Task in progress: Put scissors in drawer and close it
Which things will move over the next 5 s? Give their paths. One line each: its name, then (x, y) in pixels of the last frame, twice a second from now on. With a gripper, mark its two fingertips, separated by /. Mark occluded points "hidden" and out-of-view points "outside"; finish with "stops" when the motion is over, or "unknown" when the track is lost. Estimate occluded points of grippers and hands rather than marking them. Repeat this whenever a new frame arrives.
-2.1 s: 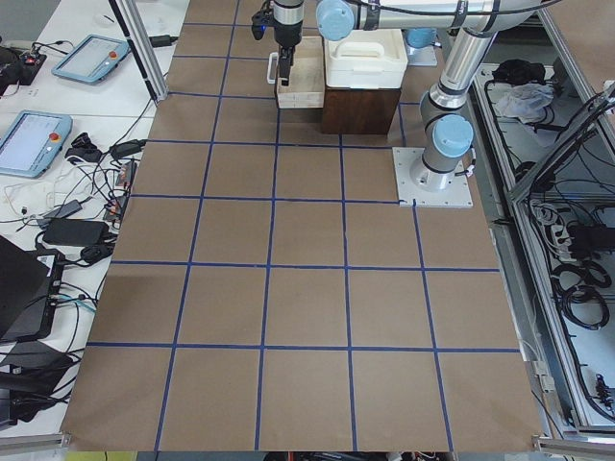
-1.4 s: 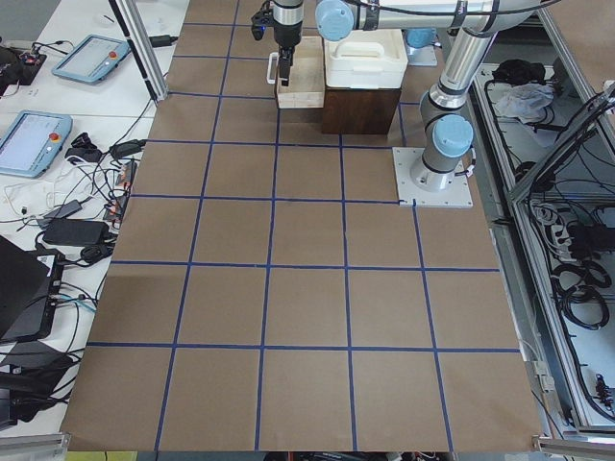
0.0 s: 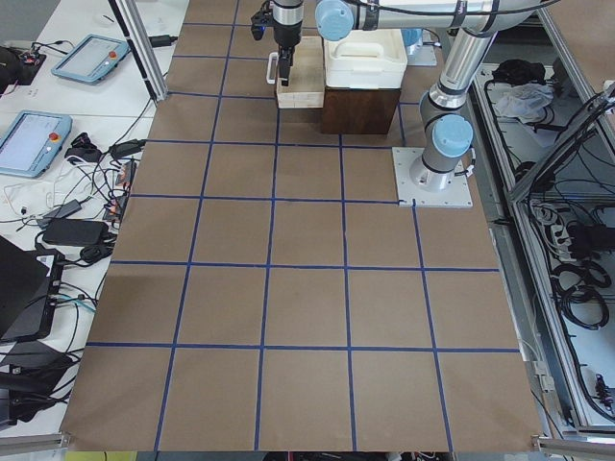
robot's right gripper: outside outside outside (286, 1)/(268, 1) (284, 4)/(268, 5) (280, 6)/(266, 6) (280, 7)/(268, 7) (276, 7)/(271, 7) (276, 2)/(270, 1) outside outside

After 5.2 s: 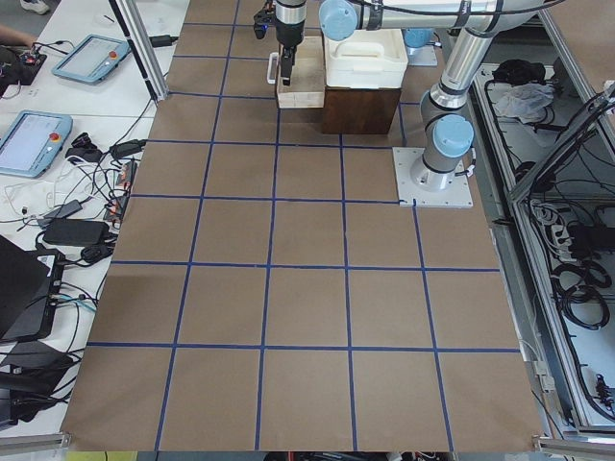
orange-handled scissors: hidden hidden (298, 49) (299, 59) (299, 71) (300, 79) stops
robot's right gripper: (279, 2)/(273, 3) (292, 21)/(284, 22) (304, 42)/(297, 42) (310, 56)/(303, 56) (314, 51)/(298, 52) (315, 23)/(293, 15) outside outside outside stops

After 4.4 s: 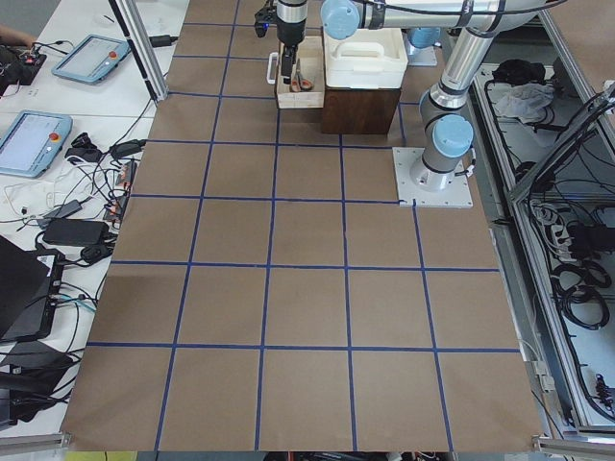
robot's left gripper: (287, 84)/(292, 65) (287, 84)/(292, 65) (286, 86)/(290, 67) (284, 86)/(288, 67) (273, 81)/(278, 63) (275, 76)/(280, 58) (281, 77)/(286, 58) (276, 79)/(281, 61) (253, 78)/(258, 59) (230, 78)/(235, 60) (230, 82)/(234, 63)

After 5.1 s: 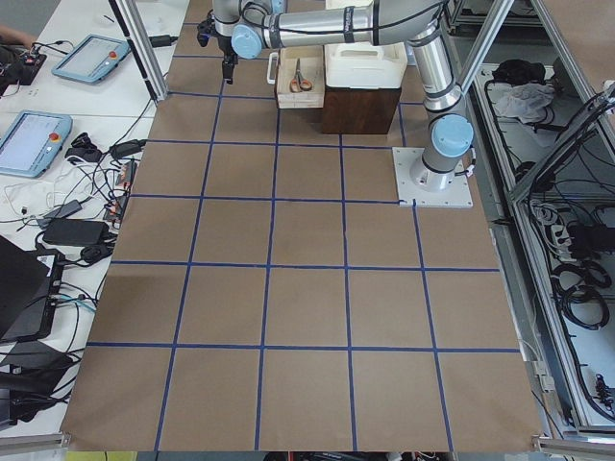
orange-handled scissors: (300, 79) (300, 79) (300, 79) (300, 79) (302, 79) (303, 79) (307, 79) (312, 79) (319, 79) hidden hidden
wooden drawer with white handle: (300, 72) (300, 72) (300, 72) (301, 72) (302, 72) (304, 72) (309, 72) (315, 72) (322, 72) (329, 72) (335, 72)
robot's left gripper: (230, 83)/(234, 65) (239, 93)/(242, 75) (255, 97)/(257, 79) (264, 96)/(265, 78) (267, 97)/(268, 79) (269, 94)/(270, 76) (273, 92)/(274, 74) (280, 93)/(280, 75) (286, 93)/(287, 75) (295, 92)/(295, 75) (304, 90)/(304, 73)

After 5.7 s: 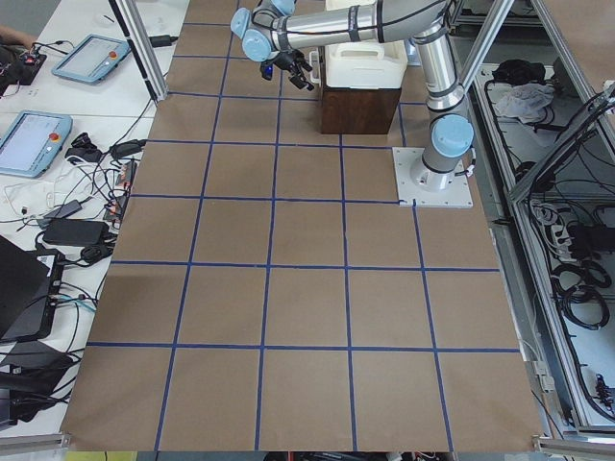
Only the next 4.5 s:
robot's left gripper: (313, 88)/(312, 71) (318, 87)/(317, 70) (321, 87)/(320, 70) (323, 88)/(322, 71) (324, 87)/(323, 71) (318, 88)/(317, 71) (301, 86)/(299, 68) (281, 82)/(280, 62) (271, 67)/(270, 46) (277, 70)/(276, 50)

